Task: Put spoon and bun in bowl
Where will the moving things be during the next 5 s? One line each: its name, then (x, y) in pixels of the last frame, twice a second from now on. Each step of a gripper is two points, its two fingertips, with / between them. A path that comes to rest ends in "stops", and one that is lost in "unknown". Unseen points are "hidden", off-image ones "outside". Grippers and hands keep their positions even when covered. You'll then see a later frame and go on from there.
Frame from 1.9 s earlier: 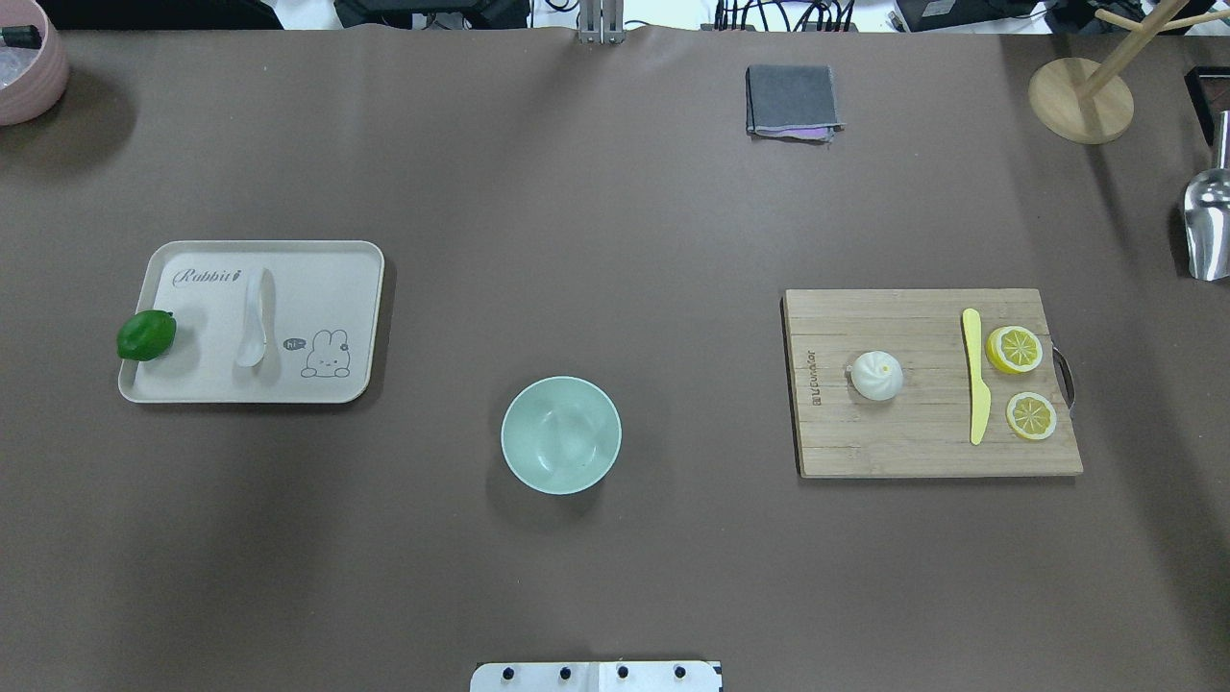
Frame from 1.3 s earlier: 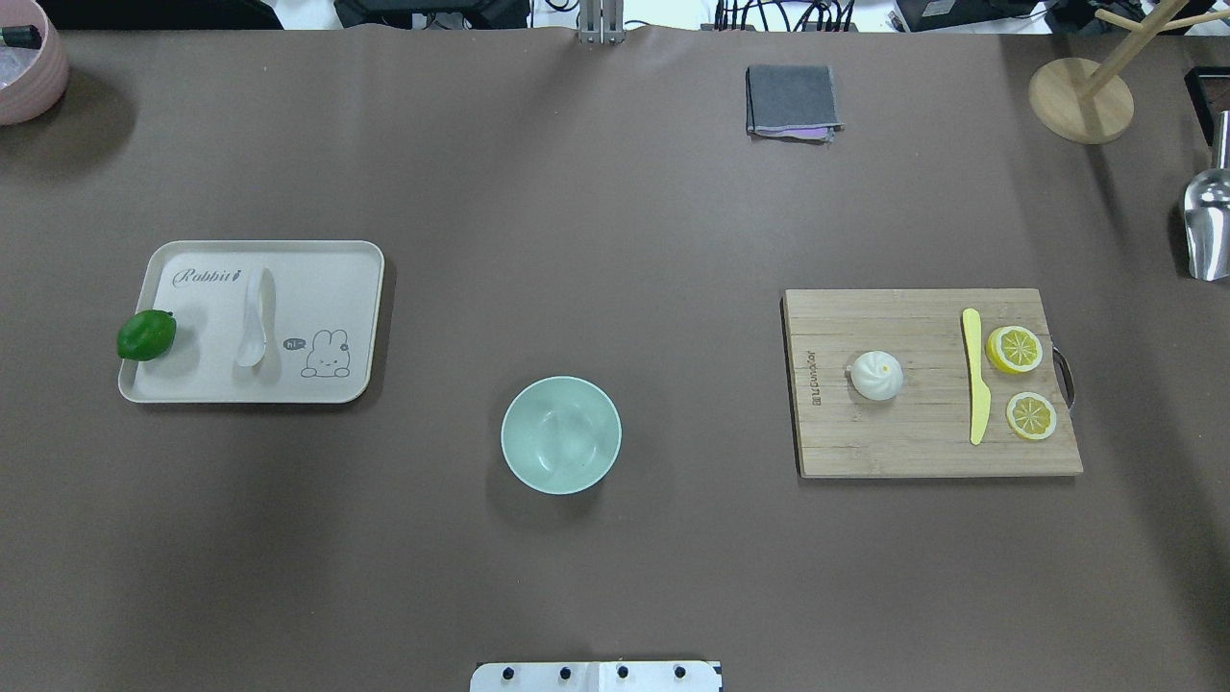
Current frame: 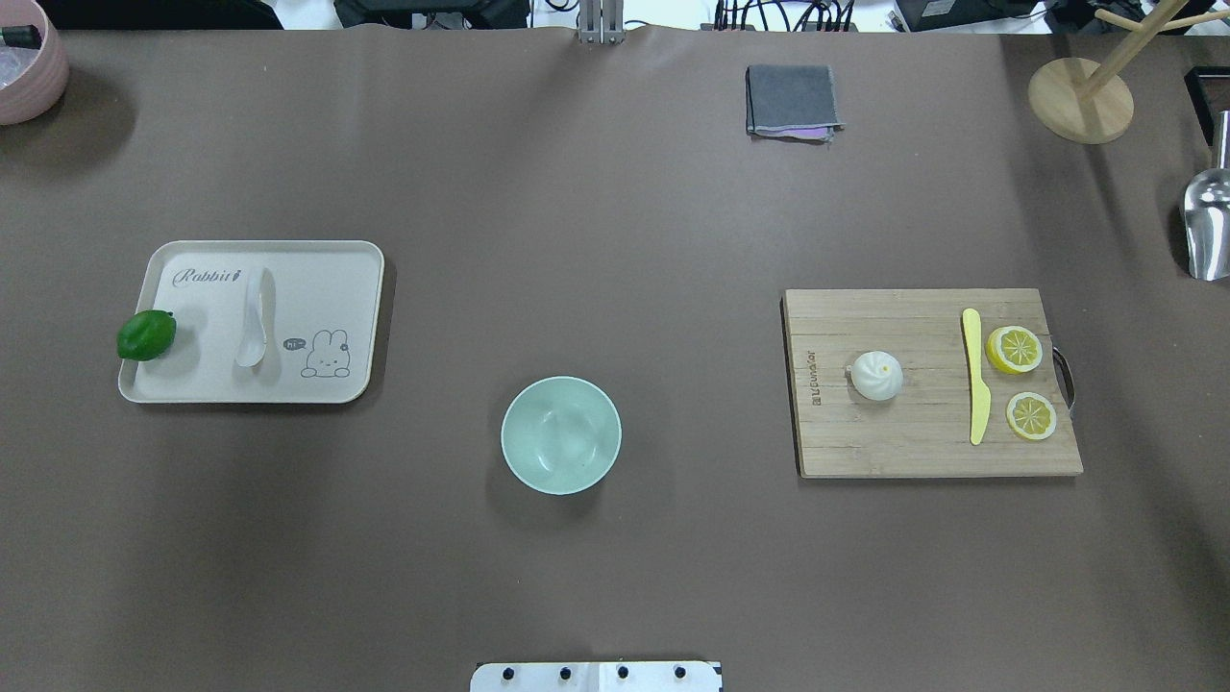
white ceramic spoon: (252, 323) (252, 323) (252, 323) (252, 323) (252, 323) (252, 322) (263, 315) (348, 317) (459, 352) (493, 373) (528, 394)
robot's left gripper: outside outside/(29, 216) (91, 240)/(157, 243) (197, 275)/(253, 274) (230, 297)/(269, 297) (241, 306)/(271, 306) (263, 298)/(275, 298) (347, 287)/(358, 284) (469, 335)/(480, 331) (539, 378)/(551, 373) (550, 404)/(562, 400)
robot's right gripper: outside (1109, 285)/(1189, 282) (994, 309)/(1074, 314) (973, 316)/(1052, 321) stops

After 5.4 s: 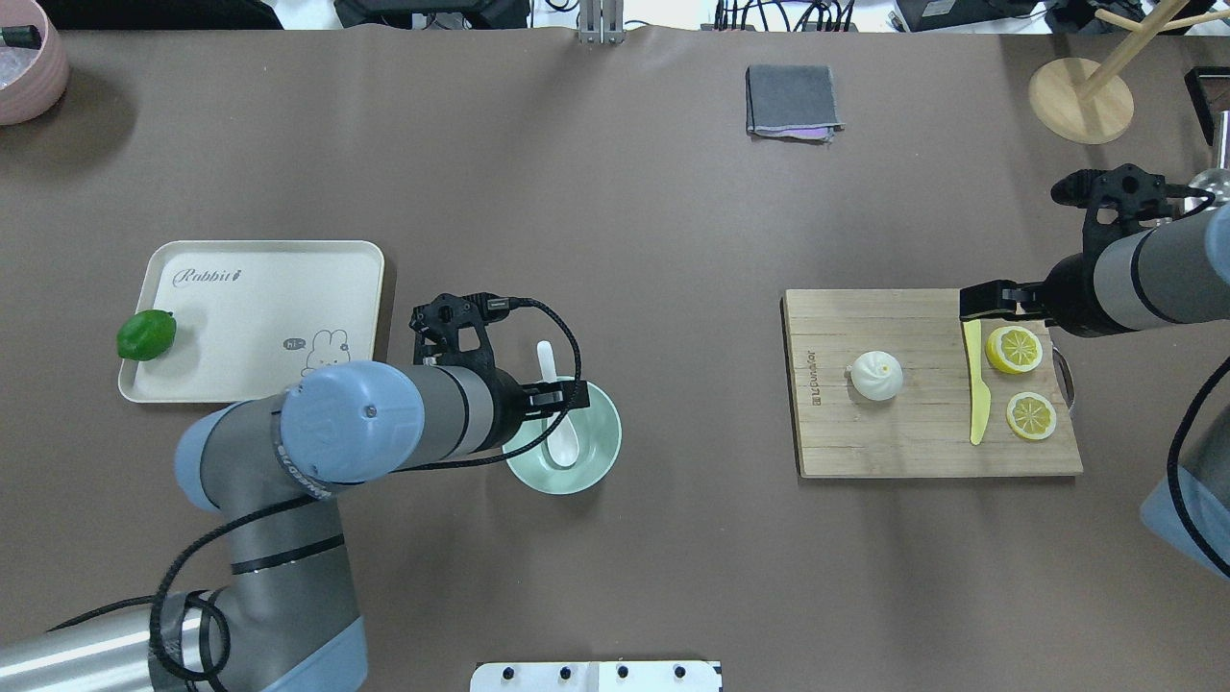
white steamed bun: (876, 375) (876, 375) (876, 375) (876, 375) (873, 373) (803, 366) hidden hidden hidden hidden hidden
robot's left gripper: (509, 403)/(569, 394) (346, 320)/(419, 325) (203, 269)/(276, 286) (188, 267)/(262, 285) (188, 268)/(261, 286) (189, 269)/(263, 287) (193, 270)/(267, 288) (199, 271)/(272, 288) (204, 271)/(276, 287) (207, 268)/(279, 285) (221, 259)/(292, 277)
robot's right gripper: (965, 313)/(1045, 317) (919, 333)/(998, 338) (873, 369)/(945, 370) (858, 376)/(916, 376) (865, 377)/(889, 377) (804, 363)/(819, 364) (675, 381)/(685, 383) (580, 422)/(590, 423) (536, 420)/(589, 427) (535, 366)/(621, 380) (621, 270)/(707, 283)

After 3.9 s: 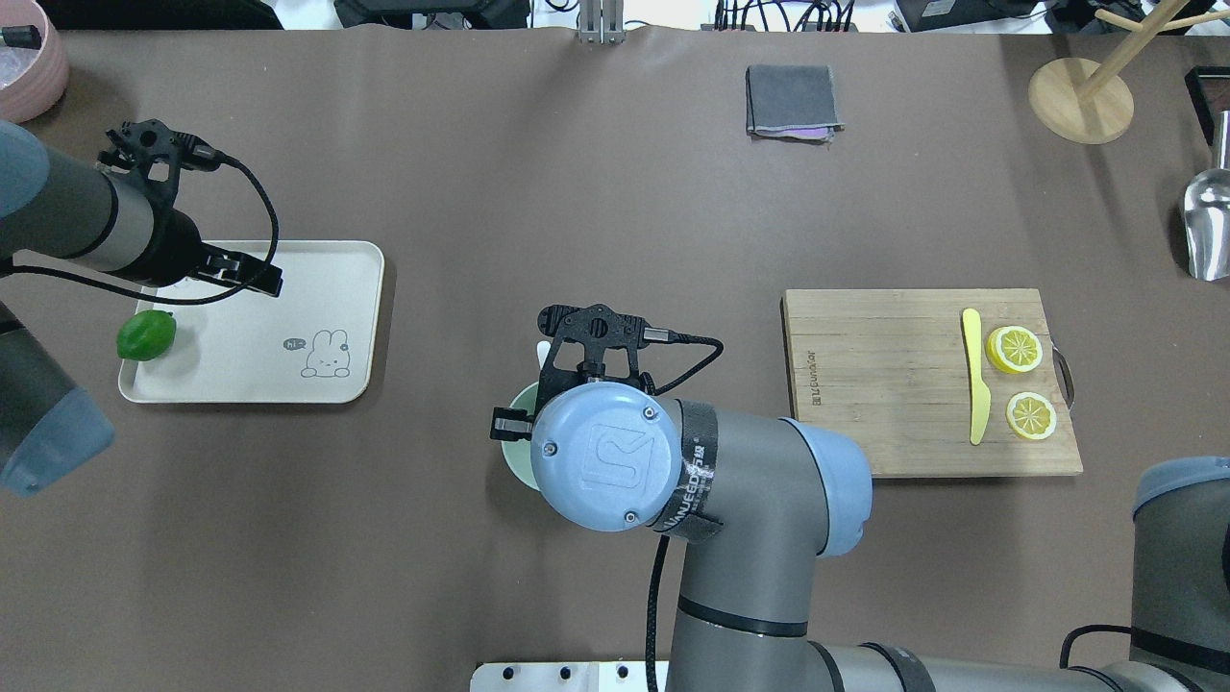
robot's left gripper: (204, 271)/(276, 288) (206, 270)/(277, 286) (218, 261)/(290, 278) (198, 267)/(269, 286) (86, 283)/(157, 307) outside outside outside outside outside outside
robot's right gripper: (547, 424)/(585, 428) (527, 382)/(612, 395) (592, 290)/(678, 305) (790, 211)/(874, 214) (1073, 198)/(1158, 177) outside outside outside outside outside outside

